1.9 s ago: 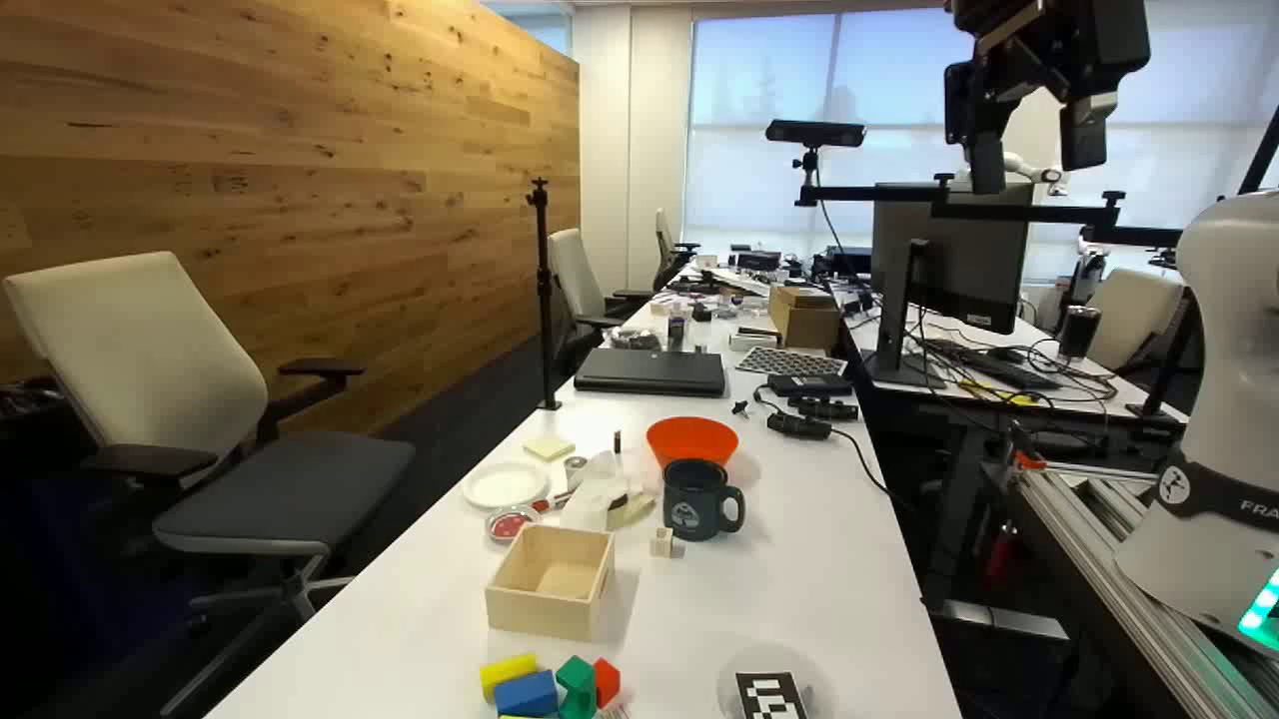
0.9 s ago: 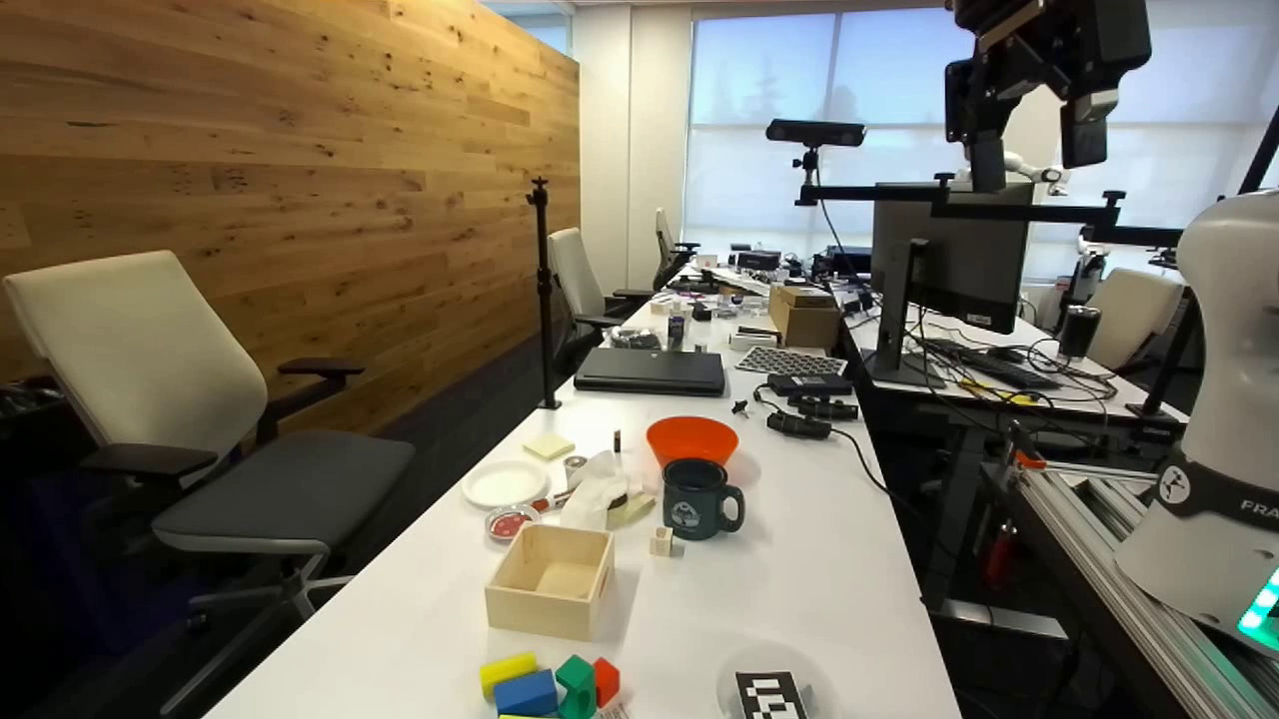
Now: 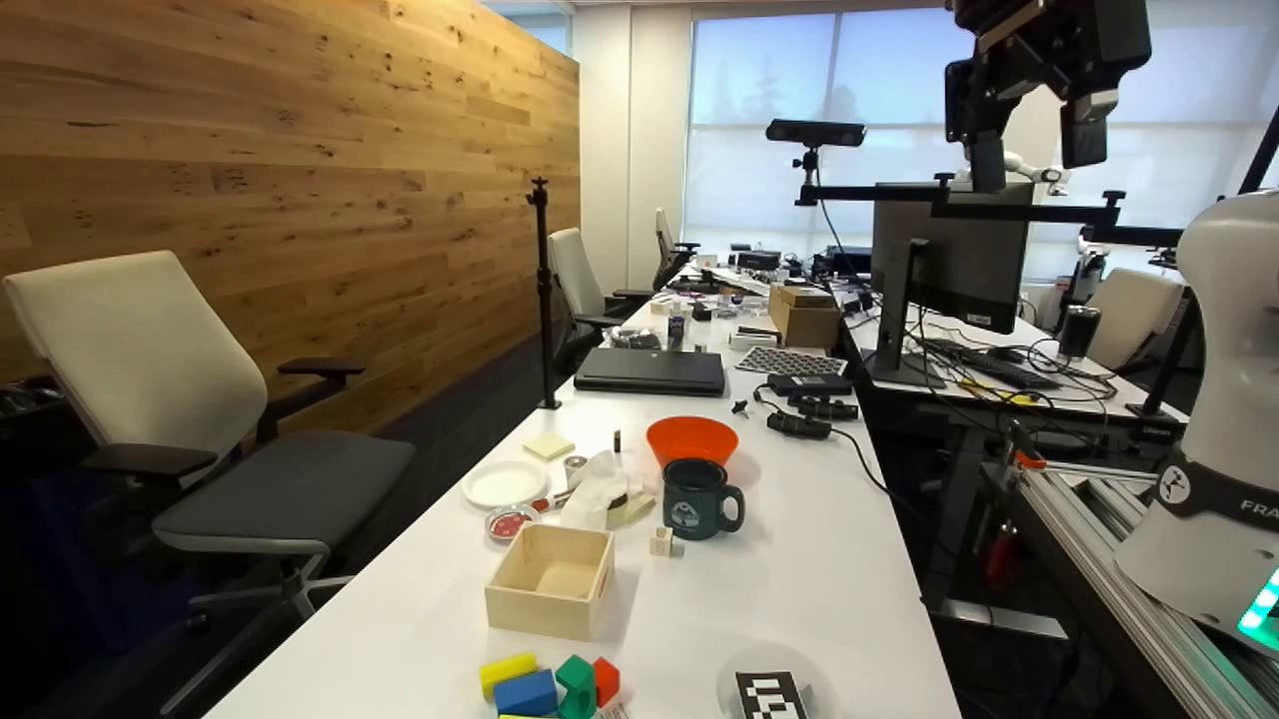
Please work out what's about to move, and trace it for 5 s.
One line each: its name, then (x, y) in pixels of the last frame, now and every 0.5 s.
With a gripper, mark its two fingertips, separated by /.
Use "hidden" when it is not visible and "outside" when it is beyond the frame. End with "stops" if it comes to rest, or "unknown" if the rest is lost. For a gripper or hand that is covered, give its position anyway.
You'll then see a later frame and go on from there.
gripper: (984, 191)/(1067, 169) (984, 191)/(1067, 169) (984, 191)/(1067, 169) (984, 191)/(1067, 169) (984, 191)/(1066, 169) (961, 193)/(1036, 173) (815, 213)/(854, 209) (716, 259)/(735, 271) (670, 308)/(690, 330) (649, 330)/(686, 353) (600, 312)/(634, 342)

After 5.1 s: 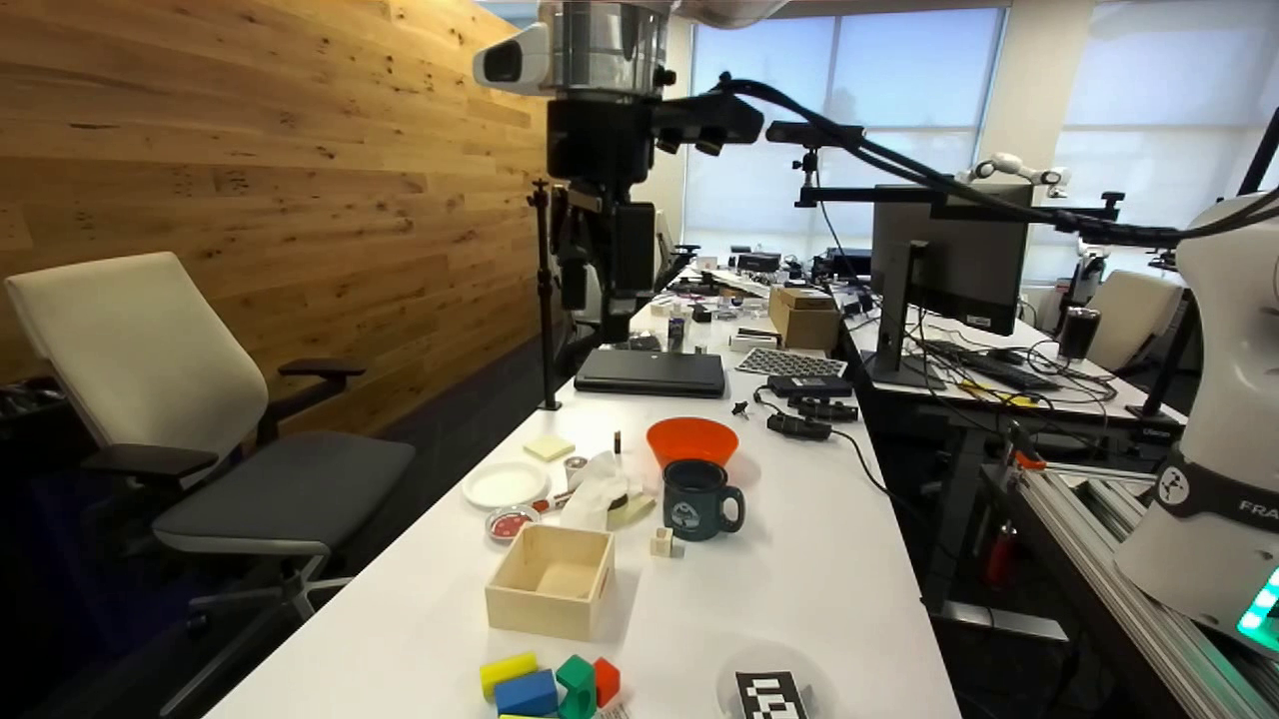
gripper: (572, 308)/(609, 339) (536, 350)/(592, 372) (490, 424)/(563, 445) (481, 501)/(556, 523) (476, 496)/(540, 527) (508, 551)/(575, 579) (560, 645)/(632, 674) (567, 636)/(631, 666) (558, 624)/(626, 646) (555, 648)/(626, 664) (531, 661)/(602, 679)

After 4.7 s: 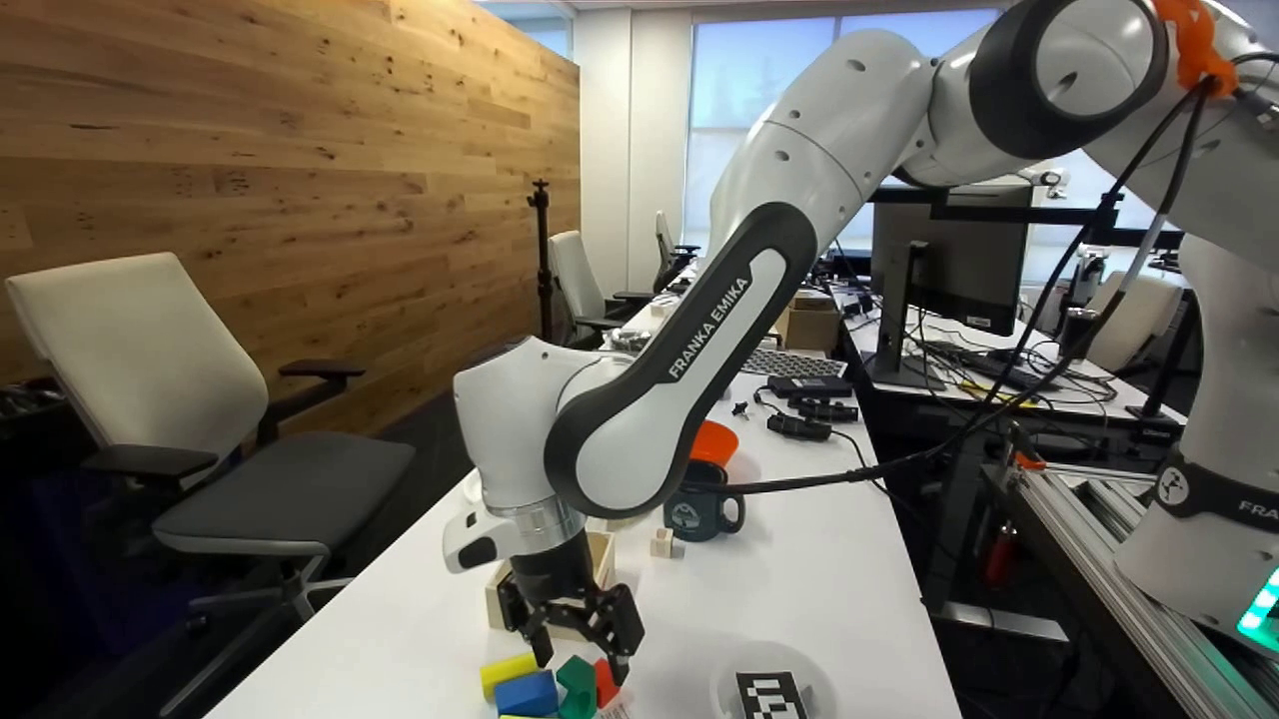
green arch block: (576, 689) (576, 689) (576, 689) (575, 689) (572, 688) (564, 685) (532, 639) (508, 606) (495, 584) (494, 562) hidden
gripper: (549, 658)/(619, 674) (518, 665)/(588, 684) (519, 666)/(587, 684) (535, 664)/(605, 682) (553, 672)/(590, 683) (552, 672)/(579, 680) (521, 623)/(548, 634) (489, 593)/(517, 605) (493, 568)/(519, 578) (484, 554)/(512, 562) (470, 533)/(499, 539)

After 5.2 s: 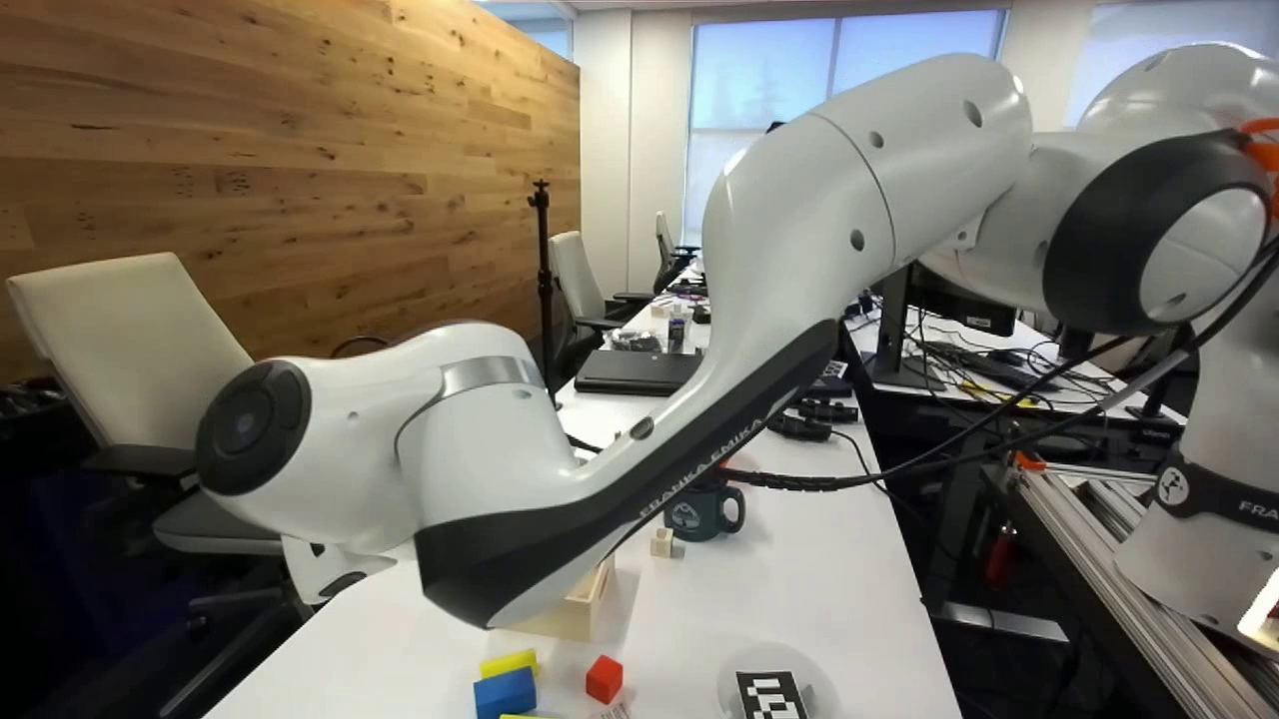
gripper: (469, 533)/(499, 539) (480, 537)/(508, 542) (493, 513)/(520, 517) (500, 505)/(527, 510) (474, 539)/(506, 541) (462, 584)/(495, 581) (454, 586)/(486, 581) (431, 586)/(464, 583) (412, 614)/(447, 611) (424, 613)/(455, 616) (408, 633)/(439, 639)

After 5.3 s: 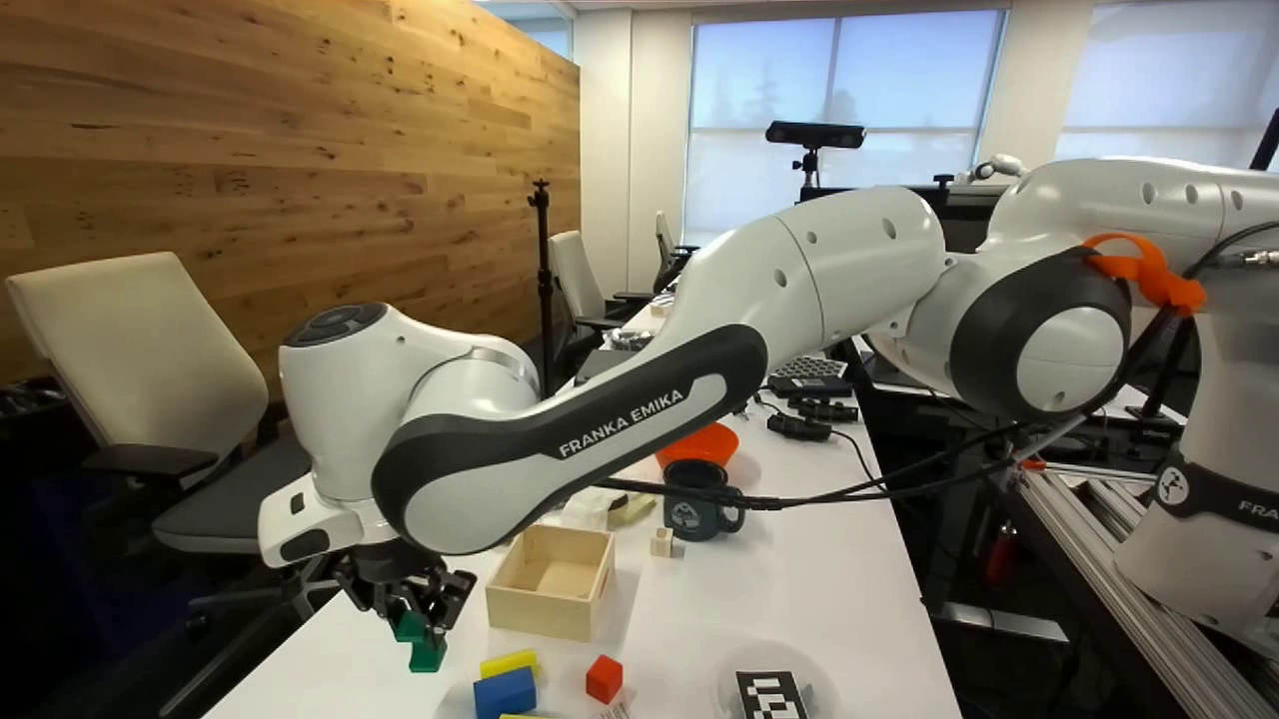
green arch block: (422, 641) (408, 652) (414, 662) (420, 672) (425, 679) stops
gripper: (407, 628)/(437, 636) (398, 634)/(426, 644) (393, 655)/(421, 666) (403, 658)/(431, 668) (416, 668)/(444, 677) (405, 665)/(454, 682) (394, 632)/(462, 658) (396, 637)/(458, 679) (380, 684)/outside (360, 673)/outside (383, 615)/(389, 686)

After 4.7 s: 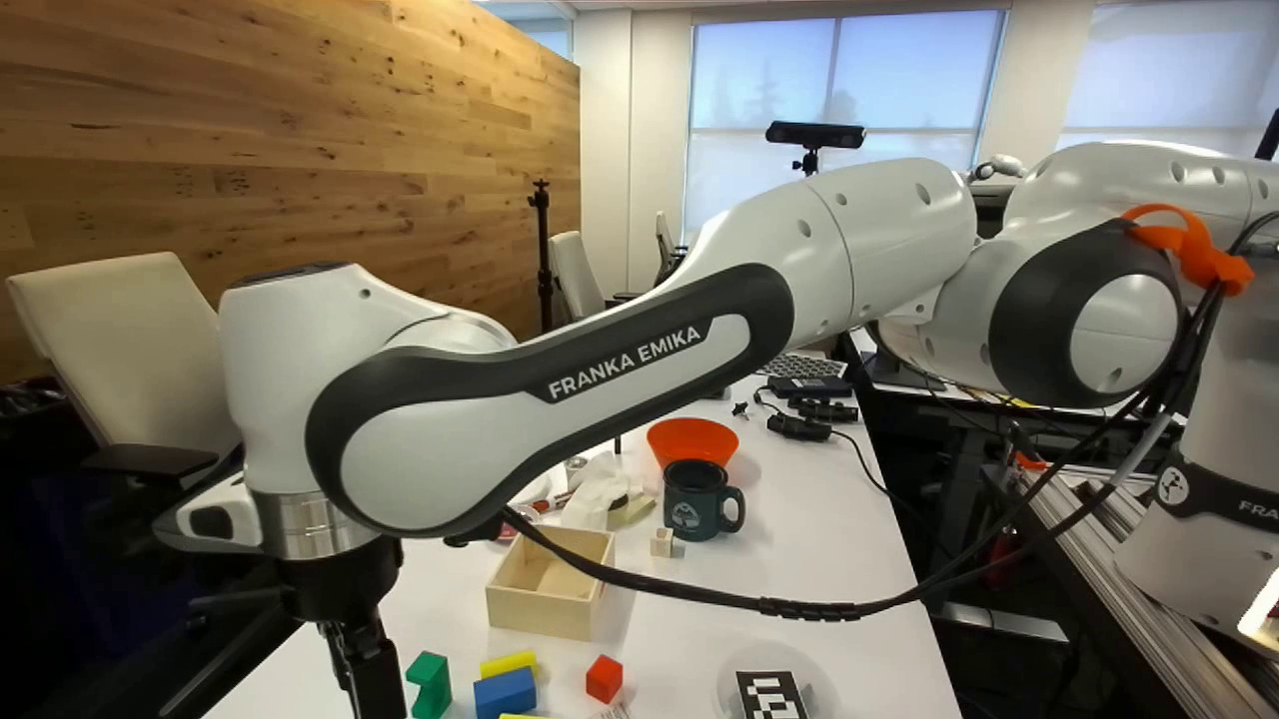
gripper: (352, 666)/outside (404, 589)/(408, 651) (429, 590)/(436, 645) (432, 622)/(442, 682) (436, 624)/(446, 683) (460, 634)/(472, 692) (457, 651)/(470, 713) (445, 662)/outside (446, 658)/outside outside outside

